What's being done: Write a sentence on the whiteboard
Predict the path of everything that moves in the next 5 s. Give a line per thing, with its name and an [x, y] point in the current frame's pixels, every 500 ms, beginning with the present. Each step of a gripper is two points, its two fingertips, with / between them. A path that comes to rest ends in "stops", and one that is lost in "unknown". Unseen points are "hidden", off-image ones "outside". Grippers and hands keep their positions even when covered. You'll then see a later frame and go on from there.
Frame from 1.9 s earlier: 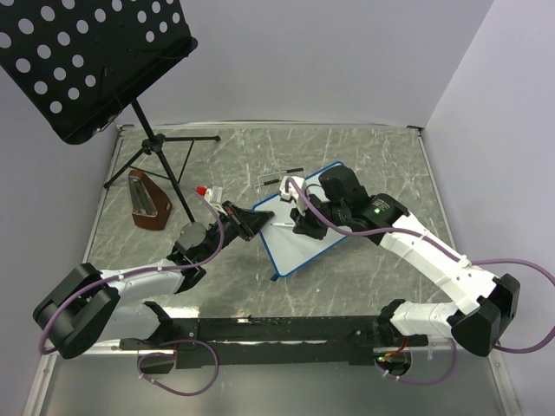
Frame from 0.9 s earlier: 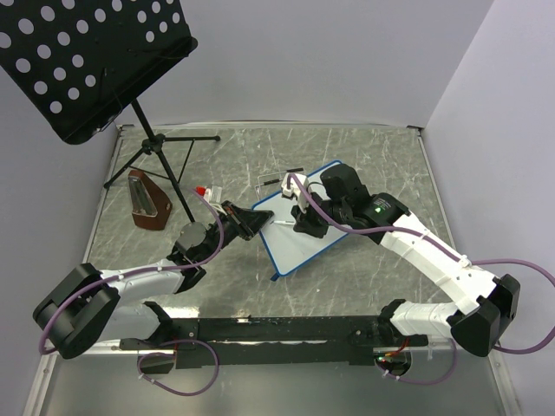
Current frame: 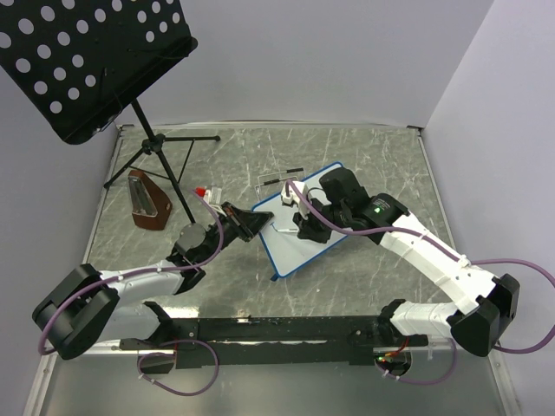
white marker pen: [294, 231] [292, 238] [291, 228] [297, 223] [296, 223] [295, 223] [296, 221] [297, 220] [300, 225] [299, 227] [298, 221]
robot's right gripper: [299, 235]/[300, 232] [298, 243]/[298, 240] [296, 232]/[296, 229] [302, 227]/[303, 225] [301, 229]/[302, 227] [301, 228]/[302, 226] [301, 225]/[302, 222] [302, 224]/[303, 221] [305, 230]/[306, 227] [303, 232]/[304, 230] [298, 225]/[299, 223]

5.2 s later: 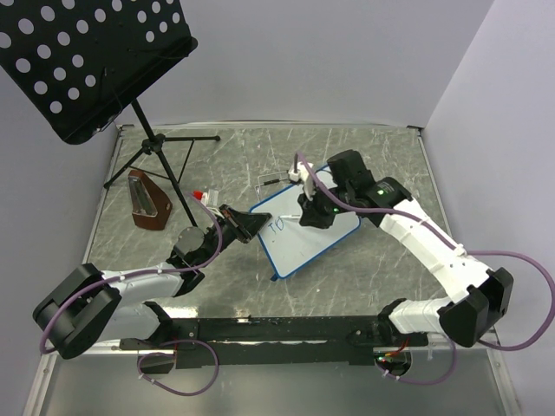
white marker pen: [297, 218] [302, 213] [301, 215] [302, 219] [303, 221] [303, 221] [305, 217] [305, 214] [304, 213] [305, 218] [306, 225]
robot's right gripper: [301, 222]/[302, 220] [307, 219]/[308, 216] [305, 220]/[306, 218] [306, 226]/[307, 223] [307, 226]/[308, 224] [308, 226]/[309, 223] [309, 224]/[310, 222] [308, 218]/[309, 216] [307, 217]/[308, 215] [308, 223]/[309, 220] [310, 231]/[311, 228]

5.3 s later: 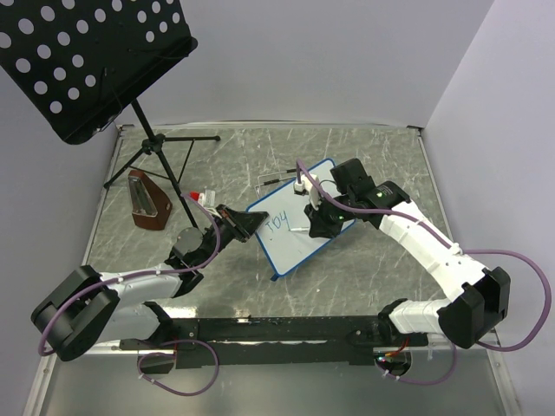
white marker pen: [306, 230] [304, 229] [301, 223] [301, 209] [311, 214] [312, 213] [312, 212] [312, 212] [312, 213] [311, 213] [314, 209]
robot's right gripper: [311, 234]/[311, 232] [308, 237]/[309, 235] [304, 227]/[305, 224] [309, 212]/[311, 209] [318, 218]/[319, 216] [318, 218]/[319, 215] [318, 217]/[319, 215] [319, 218]/[320, 215] [318, 219]/[319, 217] [317, 219]/[318, 217] [320, 214]/[321, 212]

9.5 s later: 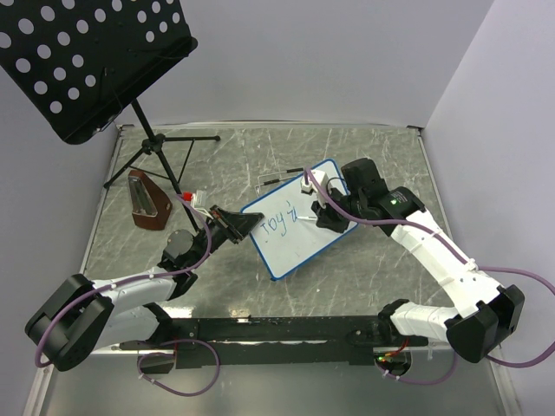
white marker pen: [314, 219] [313, 212] [315, 207] [318, 214] [319, 205] [322, 200] [323, 200] [324, 200] [324, 199] [328, 199] [328, 202]
robot's right gripper: [318, 223]/[319, 221] [318, 217]/[319, 214] [319, 210]/[321, 208] [323, 219]/[324, 217] [324, 211]/[325, 209] [327, 205]/[329, 202] [328, 206]/[329, 204] [329, 206]/[330, 204] [329, 206]/[331, 203] stops

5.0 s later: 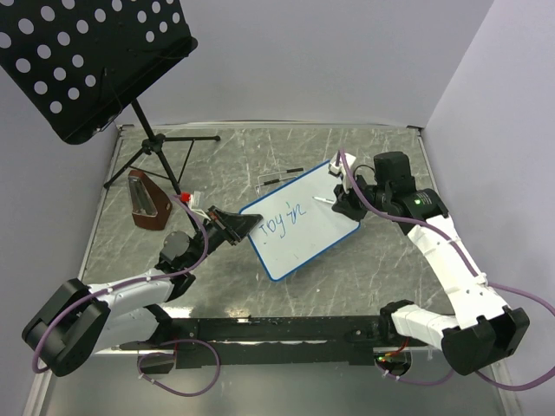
robot's right gripper: [333, 207]/[335, 205] [330, 207]/[332, 204] [327, 210]/[329, 207] [331, 212]/[333, 210] [329, 220]/[330, 218] [334, 204]/[336, 202] [333, 204]/[335, 202] [335, 210]/[336, 208] [335, 212]/[336, 210] [334, 203]/[335, 201] [337, 205]/[338, 203]

